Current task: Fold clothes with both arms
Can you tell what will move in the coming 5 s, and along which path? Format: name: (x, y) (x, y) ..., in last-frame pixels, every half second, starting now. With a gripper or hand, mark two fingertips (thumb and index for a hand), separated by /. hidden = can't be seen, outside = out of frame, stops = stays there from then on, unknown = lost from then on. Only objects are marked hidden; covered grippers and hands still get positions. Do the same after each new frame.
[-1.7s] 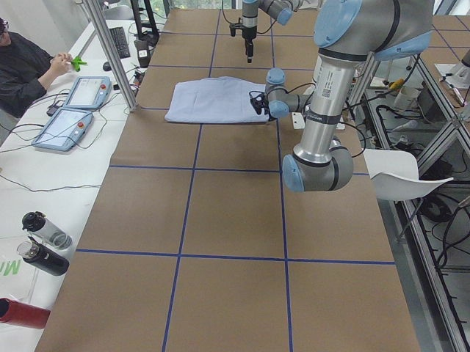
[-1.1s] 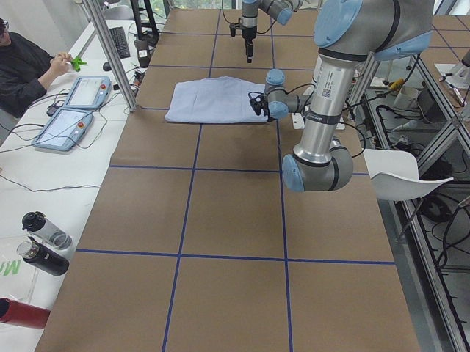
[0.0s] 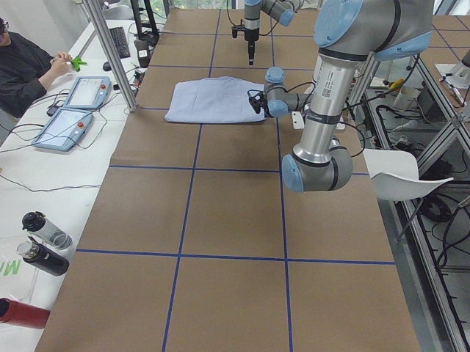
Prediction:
robot's right gripper: (252, 66)/(252, 59) (256, 78)/(259, 70) (257, 85)/(262, 77) (261, 91)/(266, 82) (263, 92)/(268, 83) (264, 94)/(269, 84) (264, 94)/(269, 85) (264, 94)/(269, 85) (265, 94)/(269, 87) (267, 93)/(268, 90) (267, 92)/(268, 91)

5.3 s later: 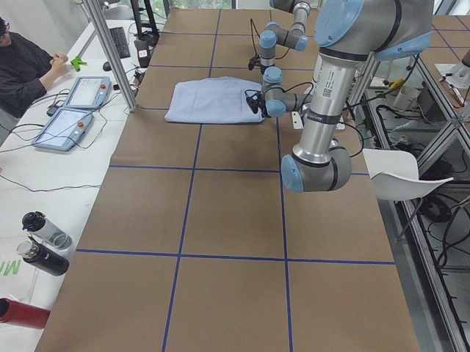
light blue shirt: (217, 100) (217, 100) (225, 100) (234, 101) (242, 103) (251, 105) (252, 107) (248, 108) (243, 109) (237, 110) (236, 110)
robot's left gripper: (263, 117)/(263, 117) (263, 113)/(263, 113) (268, 105)/(267, 105) (282, 95)/(282, 95) (304, 89)/(304, 89) (296, 85)/(296, 85) (274, 90)/(274, 89) (254, 94)/(254, 94) (234, 99)/(234, 99) (220, 107)/(220, 107) (212, 112)/(212, 112)
robot's right gripper: (267, 91)/(268, 91) (268, 88)/(268, 88) (273, 79)/(273, 79) (281, 67)/(281, 67) (295, 55)/(295, 55) (294, 60)/(294, 60) (281, 66)/(281, 66) (261, 71)/(261, 71) (244, 75)/(244, 75) (232, 79)/(232, 79) (228, 82)/(228, 82)

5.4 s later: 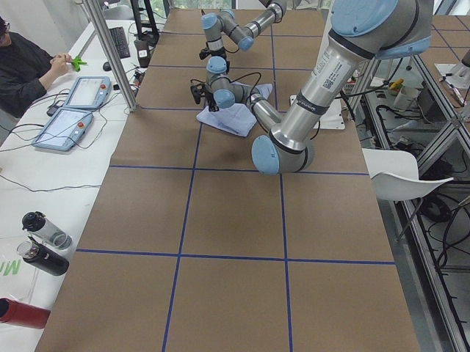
hand on the left: (65, 58)/(71, 62) (65, 58)/(71, 63) (65, 59)/(71, 63) (64, 60)/(71, 64) (60, 63)/(66, 66) (56, 65)/(61, 69) (52, 68)/(57, 72) stops
hand on the right: (68, 57)/(73, 60) (68, 57)/(73, 61) (68, 57)/(73, 61) (67, 58)/(71, 62) (64, 59)/(66, 64) (60, 60)/(61, 66) (57, 61)/(57, 68) (59, 62)/(58, 69) (60, 63)/(59, 70) (60, 64)/(58, 70) (55, 65)/(52, 72)
robot's left gripper: (211, 111)/(211, 111) (206, 113)/(202, 103) (204, 114)/(198, 99) (204, 114)/(198, 100) (204, 119)/(199, 104) (203, 124)/(199, 110) (202, 124)/(198, 110) (202, 123)/(198, 109) stops
robot's right gripper: (227, 83)/(227, 83) (222, 82)/(227, 78) (219, 85)/(224, 81) (224, 90)/(224, 85) (227, 93)/(225, 88) (231, 97)/(229, 92) (232, 97)/(231, 95) (231, 94)/(231, 94) (224, 88)/(224, 88) (221, 87)/(221, 87) (212, 76)/(211, 71)

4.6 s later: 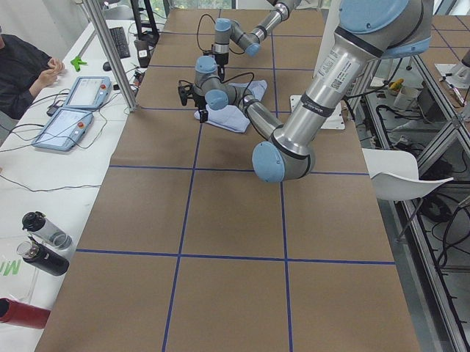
hand on the right: (60, 64)/(58, 70) (55, 65)/(51, 72) (50, 66)/(44, 73) (47, 67)/(40, 74) (53, 66)/(52, 72) (55, 66)/(56, 72) (57, 66)/(57, 72) (57, 65)/(57, 71) (57, 64)/(57, 71) (55, 64)/(55, 70) (53, 64)/(54, 70)
robot's left gripper: (202, 122)/(197, 108) (203, 121)/(200, 105) (205, 139)/(206, 122) (184, 175)/(193, 158) (161, 225)/(176, 205) (162, 243)/(177, 222) (170, 258)/(184, 235) (183, 255)/(193, 231) (200, 254)/(209, 230) (206, 255)/(215, 230) (206, 256)/(216, 231)
robot's right gripper: (221, 87)/(221, 86) (210, 73)/(210, 69) (205, 47)/(203, 41) (216, 21)/(213, 15) (225, 4)/outside (231, 2)/outside (234, 4)/outside (235, 5)/outside (235, 5)/outside (236, 6)/outside (238, 5)/outside

